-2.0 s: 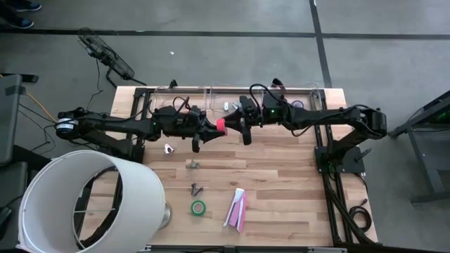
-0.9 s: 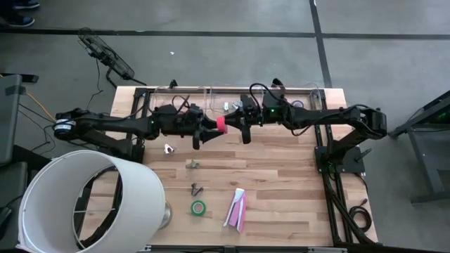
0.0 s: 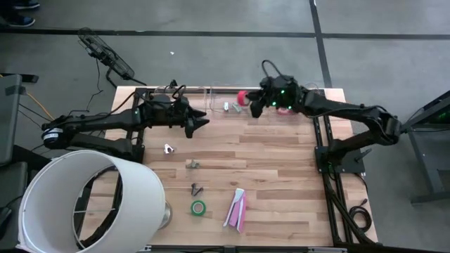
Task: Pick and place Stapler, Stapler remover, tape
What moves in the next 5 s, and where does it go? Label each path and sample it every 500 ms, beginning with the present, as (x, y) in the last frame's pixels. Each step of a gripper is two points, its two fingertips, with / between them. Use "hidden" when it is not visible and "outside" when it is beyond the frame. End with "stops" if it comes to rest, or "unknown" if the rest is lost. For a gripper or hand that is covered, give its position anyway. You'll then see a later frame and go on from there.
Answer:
red tape roll: (243, 98) (268, 77) hidden (290, 89) (286, 99) (285, 105) stops
robot's left gripper: (206, 113)/(209, 119) (206, 112)/(209, 118) (206, 111)/(209, 118) (206, 111)/(209, 118) (206, 112)/(209, 119) (206, 113)/(209, 119) (206, 113)/(209, 119) (206, 113)/(209, 119) (206, 113)/(209, 119) (205, 114)/(208, 120) (201, 126)/(204, 133)
robot's right gripper: (245, 95)/(246, 95) (272, 75)/(273, 74) (302, 74)/(303, 74) (298, 87)/(300, 87) (287, 98)/(288, 97) (287, 103)/(288, 103) (287, 103)/(288, 103) (287, 105)/(290, 103) (286, 104)/(290, 102) (286, 98)/(294, 94) (287, 88)/(294, 83)

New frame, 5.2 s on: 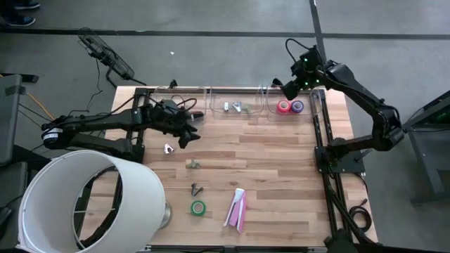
robot's left gripper: (197, 130)/(200, 137) (192, 144)/(195, 152) (190, 169)/(193, 177) (188, 180)/(193, 186) (195, 184)/(199, 190) (190, 183)/(197, 192) (187, 186)/(194, 195) (187, 186)/(195, 195) (192, 184)/(200, 193) (192, 178)/(201, 188) (189, 178)/(200, 185)

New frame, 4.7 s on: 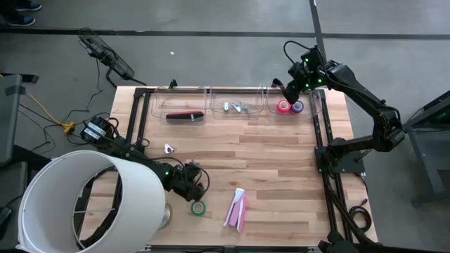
robot's left gripper: (191, 177)/(201, 186) (189, 179)/(199, 186) (191, 181)/(196, 186) (192, 181)/(195, 184) (196, 174)/(199, 177) (210, 161)/(214, 163) (219, 143)/(223, 145) (227, 126)/(231, 127) (229, 109)/(233, 110) (229, 98)/(233, 98) (223, 88)/(227, 89)

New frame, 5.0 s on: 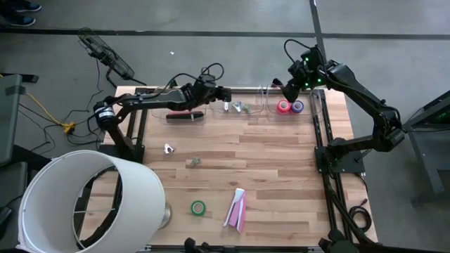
robot's left gripper: (223, 88)/(227, 89) (224, 93)/(228, 93) (223, 93)/(227, 93) (223, 93)/(227, 93) (223, 93)/(227, 93) (223, 93)/(228, 94) (223, 89)/(228, 90) (212, 93)/(217, 94) (204, 102)/(209, 104) (199, 117)/(204, 120) (190, 130)/(196, 134)

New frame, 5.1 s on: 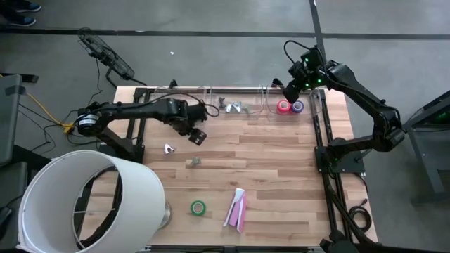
robot's left gripper: (187, 132)/(196, 137) (183, 149)/(194, 157) (185, 159)/(194, 169) (186, 157)/(195, 166) (191, 156)/(199, 166) (191, 158)/(198, 165) (199, 162)/(200, 163) (200, 161)/(201, 163) (207, 148)/(208, 149) (217, 125)/(219, 126) (216, 106)/(217, 107)

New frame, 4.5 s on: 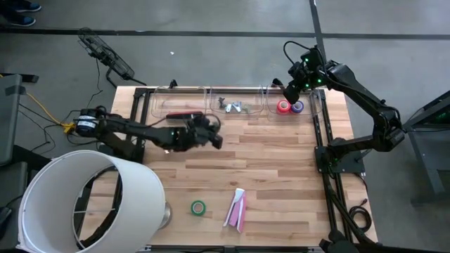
grey staple remover: hidden hidden (219, 93) hidden hidden hidden hidden hidden hidden (236, 99) (236, 99)
robot's left gripper: (217, 125)/(219, 126) (216, 106)/(217, 107) (217, 96)/(218, 96) (229, 97)/(230, 98) (233, 100)/(235, 100) (228, 101)/(230, 101) (230, 101)/(236, 100) (227, 96)/(233, 95) (214, 98)/(220, 99) (195, 113)/(202, 114) (183, 127)/(189, 128)

